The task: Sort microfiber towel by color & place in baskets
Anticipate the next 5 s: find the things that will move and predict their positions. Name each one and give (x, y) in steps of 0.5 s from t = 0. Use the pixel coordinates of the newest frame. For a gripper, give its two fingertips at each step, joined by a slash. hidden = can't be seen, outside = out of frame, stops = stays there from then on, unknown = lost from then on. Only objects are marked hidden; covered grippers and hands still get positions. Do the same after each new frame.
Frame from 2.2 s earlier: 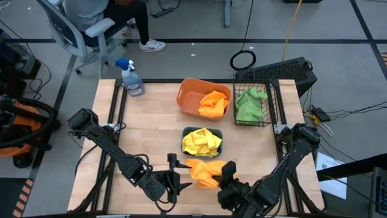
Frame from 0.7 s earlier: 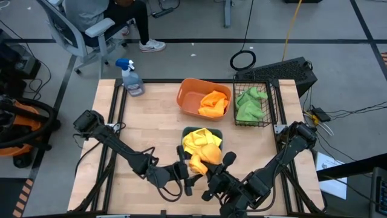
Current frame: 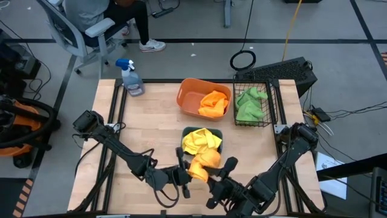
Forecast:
orange microfiber towel: (204, 164) (206, 146) (207, 121) (203, 96) (195, 87) (196, 97) stops
robot's left gripper: (205, 167)/(205, 168) (204, 152)/(204, 152) (208, 125)/(208, 125) (199, 94)/(199, 94) (194, 87)/(196, 89) (191, 86)/(196, 94) (197, 111)/(201, 121) (199, 156)/(198, 160) (197, 160)/(197, 160) (196, 160)/(196, 161) (195, 155)/(195, 155)
robot's right gripper: (201, 171)/(203, 167) (213, 178)/(216, 169) (223, 187)/(225, 180) (226, 192)/(228, 184) (226, 192)/(228, 184) (226, 190)/(228, 183) (224, 186)/(226, 179) (225, 168)/(225, 167) (224, 162)/(224, 162) (210, 168)/(210, 168) (212, 169)/(212, 169)

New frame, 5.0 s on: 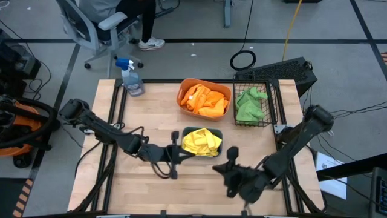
robot's left gripper: (195, 155)/(195, 155) (182, 142)/(182, 143) (175, 135)/(175, 135) (171, 136)/(171, 137) (165, 136)/(165, 137) (162, 136)/(162, 136) (159, 134)/(159, 134) (155, 133)/(155, 134) (151, 133)/(151, 133) (151, 127)/(151, 128) (152, 129)/(152, 129)
robot's right gripper: (212, 169)/(212, 169) (232, 155)/(232, 155) (237, 143)/(237, 143) (237, 141)/(237, 141) (237, 141)/(237, 141) (239, 139)/(239, 139) (244, 138)/(244, 138) (244, 137)/(244, 137) (244, 137)/(244, 137) (243, 131)/(243, 131) (242, 131)/(242, 131)

